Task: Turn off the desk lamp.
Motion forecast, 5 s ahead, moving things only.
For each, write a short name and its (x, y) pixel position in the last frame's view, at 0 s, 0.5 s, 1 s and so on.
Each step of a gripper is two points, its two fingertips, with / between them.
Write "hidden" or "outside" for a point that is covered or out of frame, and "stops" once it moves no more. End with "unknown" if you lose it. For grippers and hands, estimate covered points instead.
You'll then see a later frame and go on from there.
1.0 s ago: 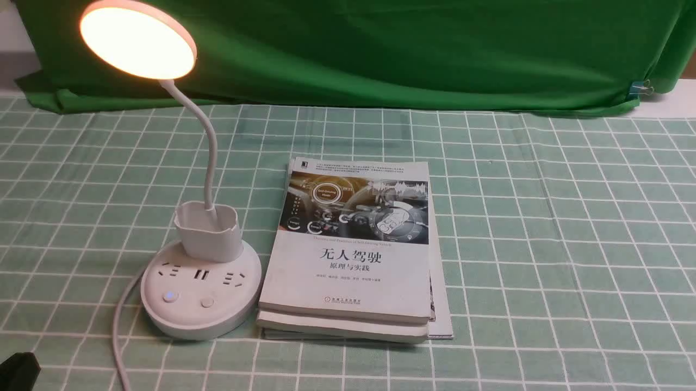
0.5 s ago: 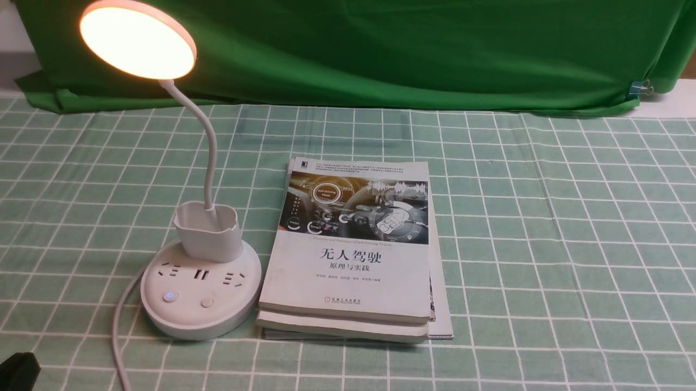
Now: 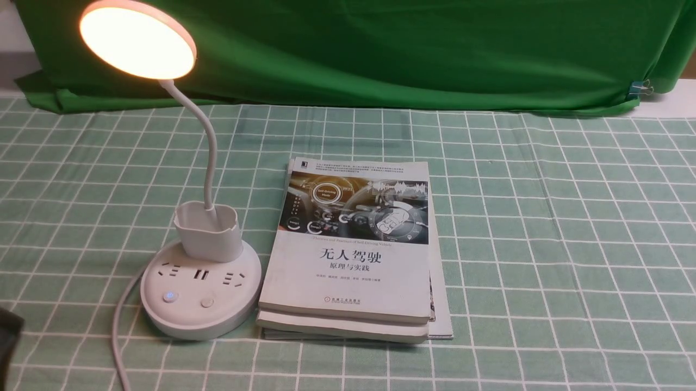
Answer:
robot's left gripper: outside outside (85, 347)/(85, 347) (183, 325)/(183, 325) (196, 326)/(196, 326) (213, 305)/(213, 305) (202, 302)/(202, 302) (215, 304)/(215, 304) (217, 314)/(217, 314) (210, 288)/(210, 288) (209, 308)/(209, 308)

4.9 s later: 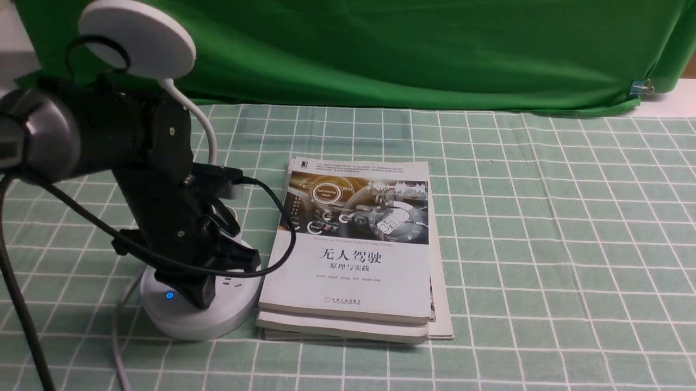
robot's left gripper: (209, 308)/(209, 308) (210, 301)/(210, 301) (209, 309)/(209, 309) (212, 297)/(212, 297) (213, 310)/(213, 310) (158, 303)/(158, 303) (75, 316)/(75, 316) (70, 295)/(70, 295) (18, 349)/(18, 349) outside outside

